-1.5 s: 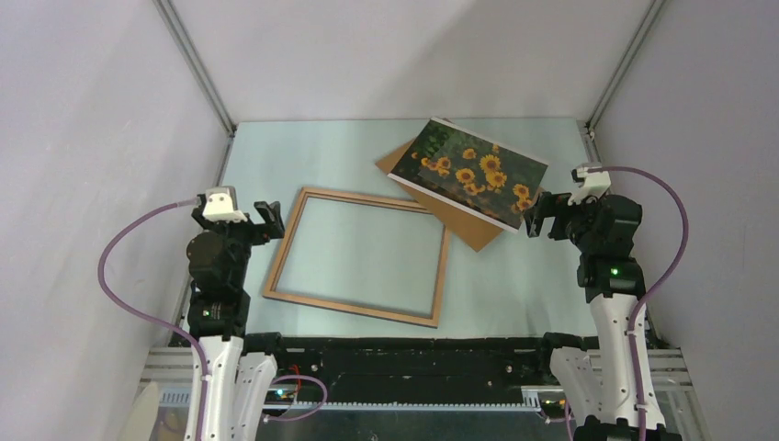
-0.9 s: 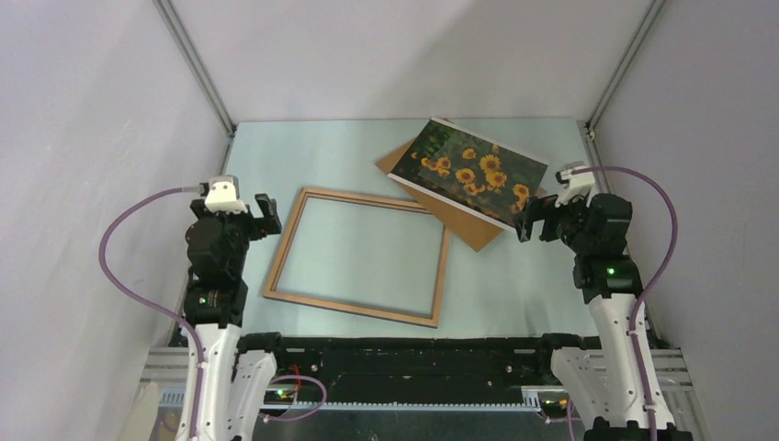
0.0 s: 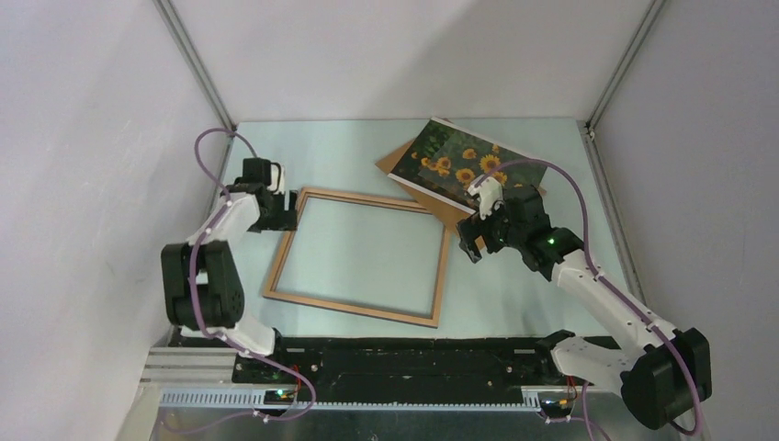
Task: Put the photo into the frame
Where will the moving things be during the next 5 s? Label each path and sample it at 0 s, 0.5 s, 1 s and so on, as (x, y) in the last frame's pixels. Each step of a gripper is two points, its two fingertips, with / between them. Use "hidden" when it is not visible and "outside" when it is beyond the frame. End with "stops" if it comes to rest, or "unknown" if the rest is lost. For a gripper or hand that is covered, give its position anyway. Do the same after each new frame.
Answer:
wooden picture frame: (363, 255) (361, 253) (356, 252) (331, 250) (321, 237) (323, 223) (329, 227) stops
robot's left gripper: (262, 230)/(292, 230) (277, 243)/(294, 243) (283, 235)/(288, 235) (264, 218)/(268, 221) (266, 187)/(269, 190) (283, 164)/(286, 168) (293, 167)/(297, 176) (284, 155)/(299, 175) (272, 153)/(297, 175) (277, 157)/(302, 179) (280, 156)/(304, 179)
robot's right gripper: (461, 244)/(488, 223) (461, 245)/(487, 224) (462, 245)/(488, 224) (463, 246)/(489, 225) (463, 248)/(489, 227) (467, 245)/(494, 225) (483, 235)/(513, 219) (515, 239)/(543, 222) (521, 243)/(543, 223) (526, 234)/(541, 216) (530, 225)/(536, 213)

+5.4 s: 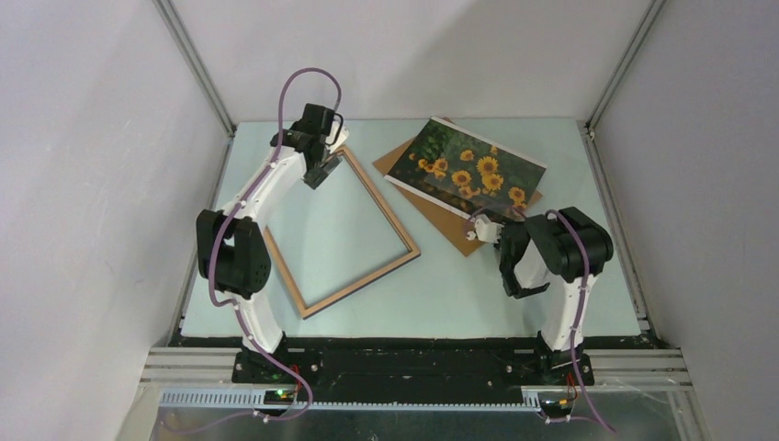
clear plastic sheet: (465, 174) (468, 171) (463, 173) (444, 174) (436, 174) (433, 174) (430, 174) (427, 174) (410, 178) (369, 192) (340, 206)
robot's left gripper: (282, 157)/(306, 179) (287, 162)/(312, 182) (321, 173)/(352, 179) (373, 183)/(399, 173) (395, 186)/(414, 167) (415, 181)/(426, 167) (424, 187)/(428, 181) (425, 185)/(425, 185) (407, 180)/(407, 180) (350, 195)/(350, 195) (309, 231)/(309, 231)
robot's right gripper: (531, 223)/(533, 219) (525, 205)/(525, 205) (490, 209)/(490, 209) (449, 207)/(449, 207) (438, 205)/(438, 205) (432, 207)/(432, 207) (432, 208)/(432, 208) (425, 214)/(434, 206) (420, 210)/(447, 190) (429, 199)/(457, 182) (408, 196)/(432, 181)

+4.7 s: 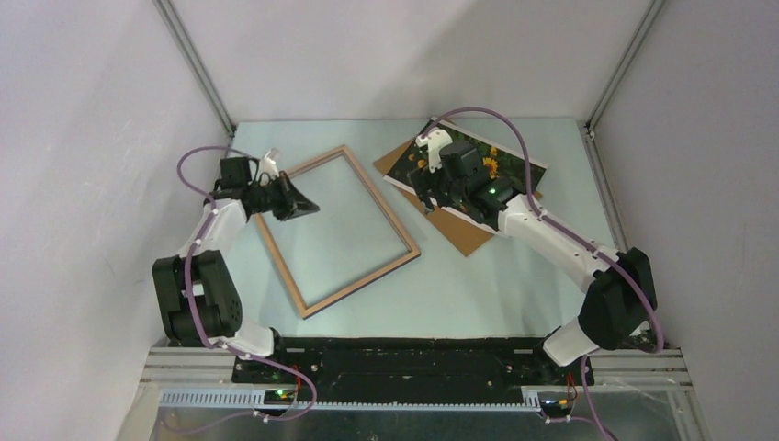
wooden picture frame: (329, 227) (329, 227) (329, 227) (329, 227) (330, 227) (343, 237) (348, 240) stops
clear plastic sheet: (343, 202) (338, 209) (332, 215) (331, 217) (332, 217) (344, 225) (350, 230) stops
robot's left gripper: (319, 209)/(319, 209) (306, 235)/(306, 235) (298, 241)/(298, 241) (296, 242)/(296, 242) (296, 238)/(296, 238) (302, 241)/(302, 241) (314, 244)/(314, 244) (314, 243)/(314, 243) (315, 239)/(315, 239) stops
robot's right gripper: (421, 197)/(448, 180) (395, 199)/(416, 185) (384, 205)/(401, 195) (383, 209)/(395, 202) (390, 211)/(392, 210) (406, 223)/(407, 222) (418, 237)/(418, 237) (414, 237)/(420, 236) (412, 234)/(422, 231) stops

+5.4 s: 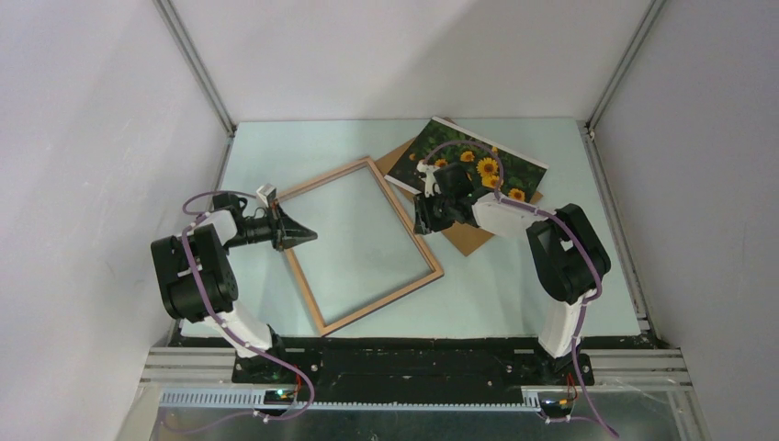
sunflower photo: (465, 174) (465, 174) (465, 174) (465, 174) (469, 174) (480, 174) stops
robot's left gripper: (317, 235)/(317, 235) (317, 234)/(317, 234) (318, 234)/(318, 234) (318, 235)/(318, 235) (319, 236)/(319, 236) (325, 228)/(325, 228) stops

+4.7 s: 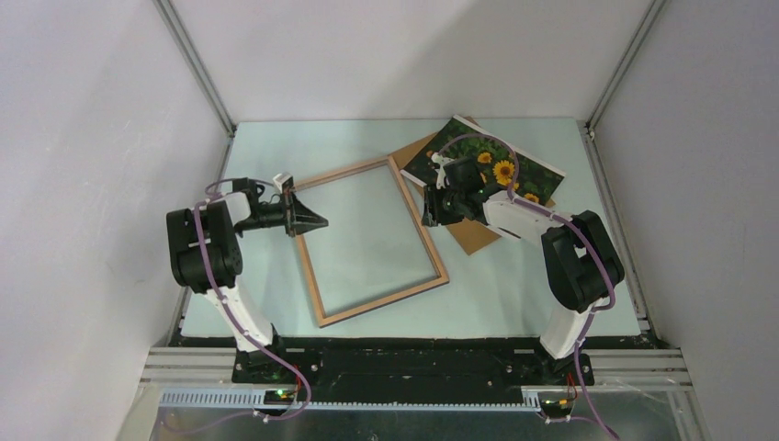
robot's left gripper: (329, 222)/(329, 222) (330, 224)/(330, 224) (330, 224)/(330, 224) (331, 225)/(331, 225) (332, 228)/(332, 228) (330, 233)/(330, 233) (329, 236)/(329, 236) (328, 237)/(328, 237) stops
robot's right gripper: (423, 222)/(435, 220) (425, 225)/(435, 223) (425, 228)/(435, 226) (422, 230)/(431, 228) (425, 224)/(425, 224) stops

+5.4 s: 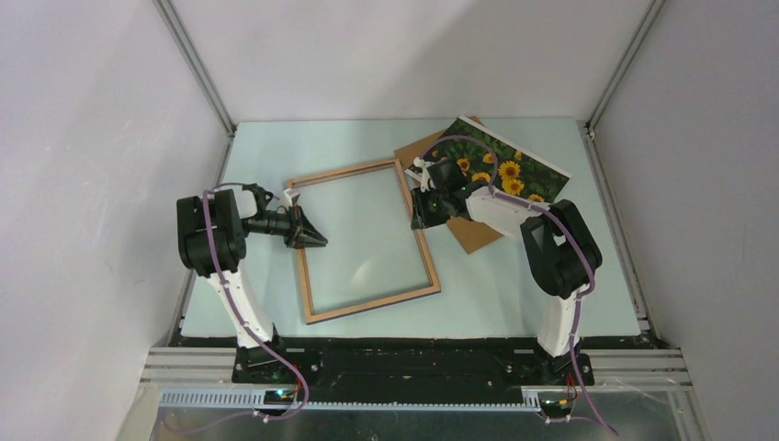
robot's left gripper: (327, 243)/(328, 241) (327, 244)/(328, 242) (327, 244)/(328, 242) (327, 244)/(328, 242) (327, 245)/(329, 242) (324, 246)/(330, 238) (317, 244)/(325, 235) (302, 248)/(312, 239) (293, 251)/(304, 243) stops
robot's right gripper: (412, 227)/(419, 225) (382, 210)/(390, 206) (362, 227)/(369, 222) (351, 232)/(357, 227) (349, 236)/(356, 230) (351, 235)/(358, 229) (354, 234)/(360, 229) (354, 234)/(360, 229) (352, 234)/(362, 226) (374, 222)/(389, 212) (412, 227)/(430, 219)

